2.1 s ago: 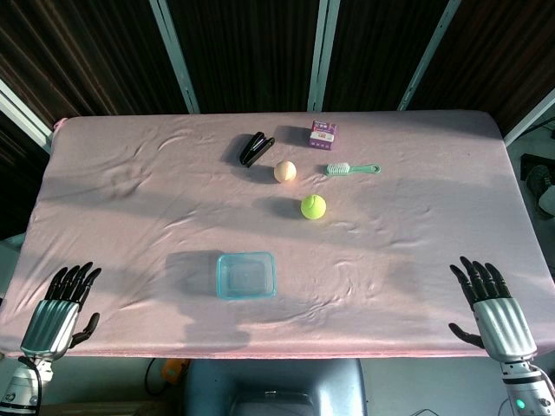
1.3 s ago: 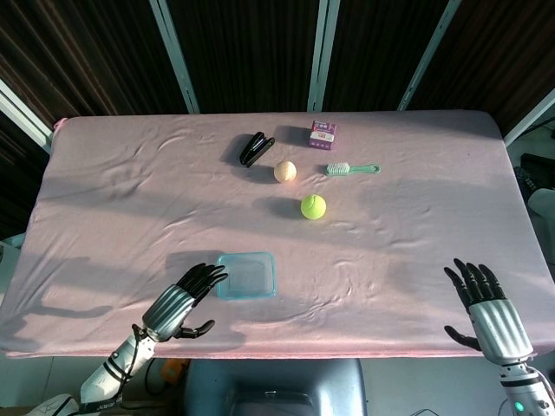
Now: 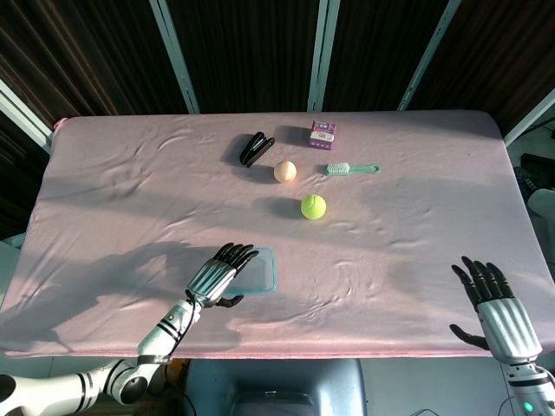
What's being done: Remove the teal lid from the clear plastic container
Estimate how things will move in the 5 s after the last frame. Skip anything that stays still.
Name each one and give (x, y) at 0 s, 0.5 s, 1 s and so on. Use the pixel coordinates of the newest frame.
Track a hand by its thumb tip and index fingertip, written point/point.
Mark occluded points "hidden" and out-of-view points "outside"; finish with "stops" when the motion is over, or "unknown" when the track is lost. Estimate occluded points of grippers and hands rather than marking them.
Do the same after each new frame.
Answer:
teal plastic lid: (247, 271) (248, 269) (250, 271) (256, 276) (253, 271) (264, 278) (265, 278) (262, 279) stops
clear plastic container: (248, 272) (249, 271) (251, 272) (257, 277) (254, 273) (264, 278) (265, 279) (262, 280) stops
left robot hand: (243, 296)/(258, 252) (244, 293)/(259, 248) (247, 295)/(261, 250) (252, 301)/(267, 255) (249, 296)/(262, 250) (260, 302)/(274, 256) stops
right robot hand: (450, 325)/(452, 265) (448, 326)/(448, 266) (417, 317)/(404, 261) (366, 298)/(352, 270) (355, 291)/(342, 267) (331, 295)/(319, 274) (305, 301)/(295, 288) (290, 301)/(283, 291) (284, 302)/(279, 293) stops

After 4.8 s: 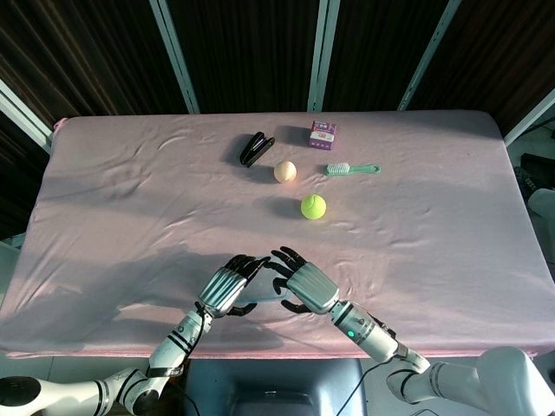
teal plastic lid: (258, 280) (258, 279) (258, 279) (258, 279) (258, 279) (258, 278) (256, 277) (254, 275) (256, 271) (263, 272) (293, 254)
left robot hand: (257, 303)/(271, 257) (256, 303)/(270, 258) (256, 303)/(270, 258) (256, 302)/(270, 258) (255, 303)/(270, 259) (254, 303)/(268, 262) (251, 302)/(265, 268) (252, 304)/(263, 268) (253, 302)/(268, 263) (251, 303)/(271, 264) (242, 306)/(263, 269)
right robot hand: (282, 302)/(279, 293) (284, 300)/(281, 292) (283, 301)/(280, 293) (283, 300)/(280, 292) (282, 299)/(280, 292) (280, 297)/(278, 289) (274, 293)/(272, 285) (269, 289)/(266, 285) (270, 285)/(267, 282) (282, 279)/(277, 272) (321, 250)/(317, 240)

